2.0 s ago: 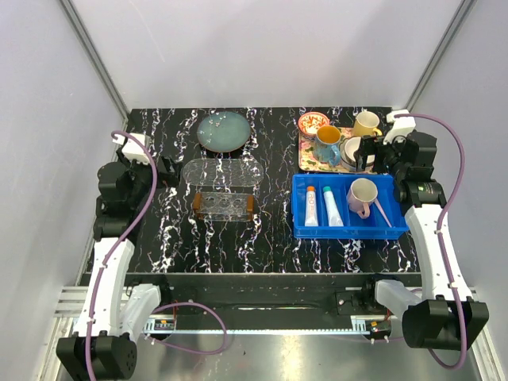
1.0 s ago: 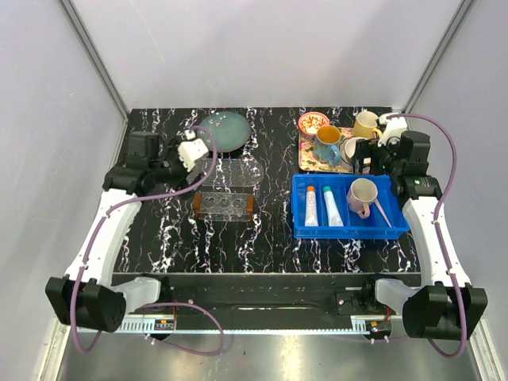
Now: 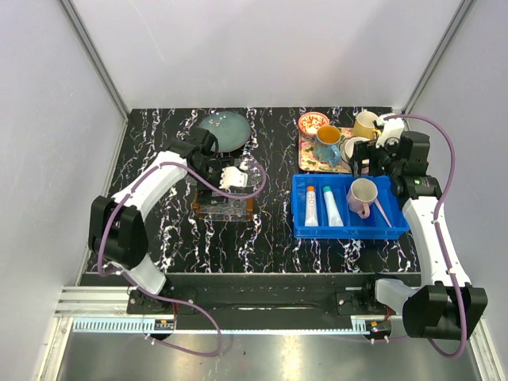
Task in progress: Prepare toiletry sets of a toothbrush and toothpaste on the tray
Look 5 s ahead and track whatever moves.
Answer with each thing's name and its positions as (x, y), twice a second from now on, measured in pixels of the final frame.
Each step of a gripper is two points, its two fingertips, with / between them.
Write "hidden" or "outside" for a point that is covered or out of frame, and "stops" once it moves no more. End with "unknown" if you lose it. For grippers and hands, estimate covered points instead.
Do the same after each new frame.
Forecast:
clear toothbrush holder with wooden ends: (223, 206) (223, 206) (223, 206) (224, 206) (224, 203) (225, 199) (226, 184) (223, 166) (214, 167) stops
robot's left gripper: (221, 180)/(217, 205) (223, 186)/(218, 210) (224, 190)/(220, 213) (225, 192)/(222, 215) (225, 194)/(224, 214) (225, 193)/(224, 212) (226, 175)/(225, 195) (225, 156)/(222, 176) (217, 159)/(215, 177) stops

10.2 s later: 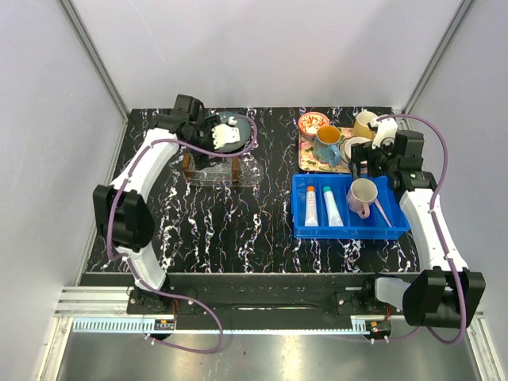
pink mug: (362, 196) (362, 196) (362, 196) (362, 196) (362, 196) (362, 196) (362, 196) (361, 196) (361, 192) (361, 182) (345, 170)
robot's left gripper: (211, 141)/(214, 165) (202, 147)/(216, 169) (188, 151)/(209, 170) (177, 157)/(200, 175) (174, 161)/(198, 179) (176, 160)/(200, 178) (179, 161)/(202, 179) stops
robot's right gripper: (350, 165)/(376, 158) (359, 162)/(385, 157) (362, 188)/(385, 183) (363, 194)/(382, 190) (362, 196)/(379, 193) (362, 194)/(375, 192) (367, 193)/(374, 192) (371, 191)/(372, 191) (371, 192)/(371, 192) (372, 183)/(372, 183) (369, 156)/(370, 156)

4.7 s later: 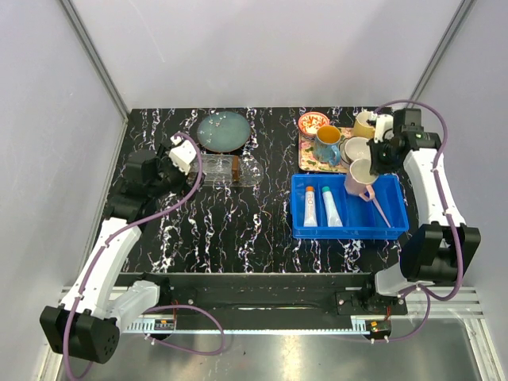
pink mug: (361, 178) (331, 163) (301, 149) (274, 147) (260, 158) (257, 159) (256, 153) (255, 143) stops
robot's left gripper: (181, 163)/(203, 181) (182, 160)/(205, 177) (180, 158)/(203, 174) (169, 157)/(194, 170) (167, 159)/(192, 171) (183, 155)/(205, 167) (216, 133)/(237, 142) (230, 134)/(248, 138) (234, 132)/(250, 134) (240, 136)/(253, 138) (246, 138)/(250, 138)
robot's right gripper: (372, 172)/(373, 172) (360, 144)/(361, 144) (314, 127)/(314, 127) (282, 138)/(282, 138) (266, 149)/(266, 148) (263, 150)/(264, 150) (265, 147)/(266, 147) (264, 135)/(265, 135) (265, 139)/(266, 139) stops

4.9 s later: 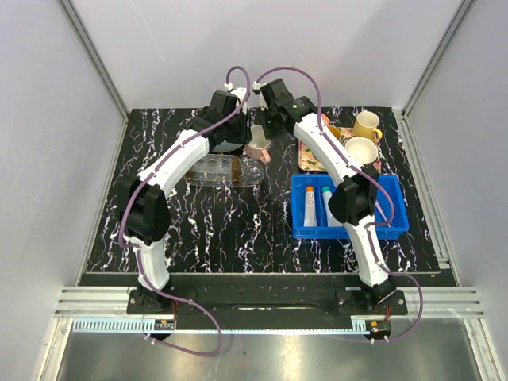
pink mug: (258, 144) (257, 144) (255, 149) (255, 152) (254, 154) (254, 156) (254, 160) stops
robot's left gripper: (245, 138)/(251, 138) (246, 137)/(246, 137) (245, 144)/(245, 144) (245, 145)/(245, 145) (243, 149)/(243, 149) (244, 150)/(244, 150) (245, 152)/(245, 152) (244, 157)/(244, 157) stops
robot's right gripper: (268, 137)/(268, 136) (267, 136)/(267, 136) (263, 133)/(270, 131) (267, 130)/(276, 127) (293, 132)/(303, 130) (301, 139)/(310, 137) (305, 138)/(314, 136) (306, 141)/(315, 139) stops

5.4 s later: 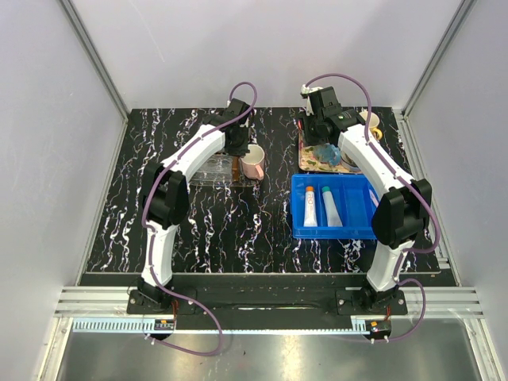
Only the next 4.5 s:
robot's left gripper: (242, 156)/(242, 156) (242, 156)/(242, 156) (242, 156)/(242, 156) (242, 156)/(243, 156) (242, 155)/(243, 155) (241, 156)/(242, 156) (240, 157)/(243, 157) (238, 158)/(246, 159) (237, 154)/(249, 155) (236, 145)/(252, 147)

